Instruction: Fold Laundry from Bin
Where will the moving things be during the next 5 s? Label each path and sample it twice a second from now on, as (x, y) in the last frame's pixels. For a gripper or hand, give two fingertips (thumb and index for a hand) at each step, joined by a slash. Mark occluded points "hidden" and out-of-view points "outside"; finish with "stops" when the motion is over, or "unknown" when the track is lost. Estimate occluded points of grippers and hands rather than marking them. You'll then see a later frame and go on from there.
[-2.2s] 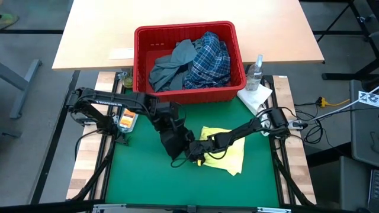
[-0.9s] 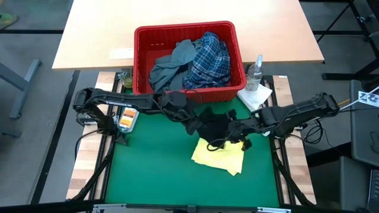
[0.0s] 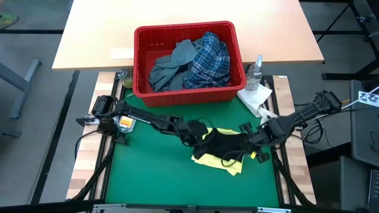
left gripper: (208, 142)/(207, 144) (208, 146)/(208, 148) (207, 144)/(205, 146) (210, 142)/(208, 144) (212, 139)/(211, 141) (214, 136)/(213, 138) (213, 132)/(212, 134) (213, 132)/(211, 135) (212, 133)/(209, 137) (210, 138)/(208, 144) (210, 144)/(208, 151)
right gripper: (240, 143)/(239, 145) (239, 150)/(238, 152) (237, 151)/(237, 153) (237, 151)/(237, 153) (236, 151)/(236, 152) (234, 149)/(234, 151) (232, 146)/(232, 148) (233, 147)/(234, 150) (232, 146)/(233, 151) (228, 148)/(229, 154) (223, 151)/(225, 158)

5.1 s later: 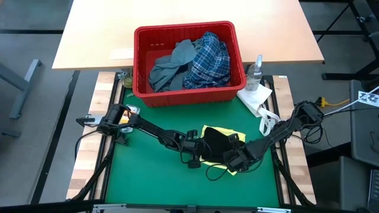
black cloth: (221, 147) (221, 147) (220, 147) (221, 147) (222, 146) (224, 144) (226, 130) (223, 127) (222, 127) (223, 128) (226, 128)
yellow cloth: (220, 149) (220, 148) (220, 148) (220, 148) (220, 148) (221, 148) (223, 133) stops
left gripper: (210, 146)/(208, 153) (210, 141)/(208, 148) (211, 137)/(208, 143) (211, 133)/(208, 138) (209, 129)/(206, 135) (207, 126)/(205, 133) (208, 125)/(206, 133) (208, 125)/(206, 132) (211, 127)/(209, 134) (212, 131)/(210, 138) (205, 124)/(203, 131)
right gripper: (222, 152)/(224, 159) (224, 149)/(226, 156) (227, 147)/(228, 153) (227, 146)/(229, 152) (223, 151)/(224, 155) (220, 150)/(221, 153) (218, 133)/(219, 136) (213, 131)/(214, 134) (219, 141)/(220, 144) (227, 140)/(228, 144) (229, 140)/(230, 144)

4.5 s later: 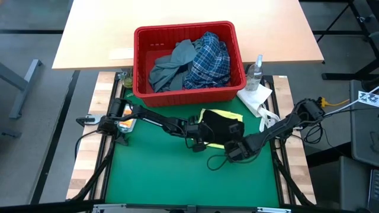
left gripper: (212, 131)/(210, 138) (205, 124)/(203, 131) (188, 77)/(187, 83) stops
right gripper: (227, 140)/(228, 144) (229, 140)/(230, 144) (224, 127)/(226, 133) (211, 76)/(213, 83) (208, 60)/(210, 68) (205, 50)/(208, 59) (206, 49)/(209, 58) (208, 52)/(210, 57) (209, 51)/(209, 54) (209, 44)/(210, 46) (225, 47)/(225, 50)
human hand: outside outside outside outside outside (213, 190)/(227, 180) (214, 185)/(228, 176) (213, 186)/(224, 176) (215, 187)/(222, 179) (220, 200)/(227, 191) outside

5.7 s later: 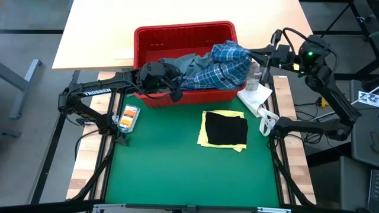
blue plaid garment: (220, 69) (223, 71) (226, 74) (227, 82) (223, 98) (222, 112) (222, 122) (224, 122) (226, 124) stops
left gripper: (187, 78)/(185, 84) (187, 78)/(185, 84) (187, 78)/(185, 84) (187, 78)/(186, 84) (189, 79)/(187, 86) (189, 91)/(188, 99) (190, 107)/(190, 116) (196, 128)/(195, 137) (206, 136)/(205, 143) stops
right gripper: (248, 52)/(247, 54) (253, 61)/(252, 63) (258, 69)/(258, 72) (259, 93)/(259, 96) (248, 124)/(249, 126) (243, 148)/(243, 151) (240, 165)/(240, 167) (242, 161)/(242, 163) (244, 166)/(244, 169) (244, 166)/(244, 169) (242, 164)/(243, 170)

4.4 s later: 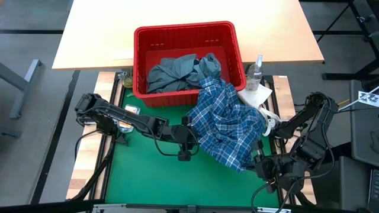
blue plaid garment: (226, 124) (224, 125) (224, 130) (224, 130) (224, 130) (224, 130) (225, 130) (226, 130) (227, 131) (230, 133) (232, 136)
right gripper: (244, 166)/(244, 169) (242, 165)/(243, 170) (244, 159)/(242, 169) (233, 144)/(233, 154) (223, 128)/(225, 140) (214, 121)/(216, 132) (211, 122)/(212, 131) (218, 129)/(218, 131) (237, 133)/(238, 135) (253, 142)/(254, 144) (263, 148)/(264, 150)

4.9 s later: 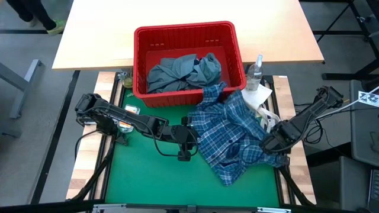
right gripper: (263, 148)/(264, 150) (265, 149)/(266, 151) (264, 147)/(268, 153) (265, 141)/(270, 149) (256, 133)/(261, 143) (241, 143)/(245, 153) (233, 129)/(237, 140) (229, 121)/(232, 131) (234, 120)/(235, 125) (232, 120)/(233, 125) (230, 122)/(232, 127)

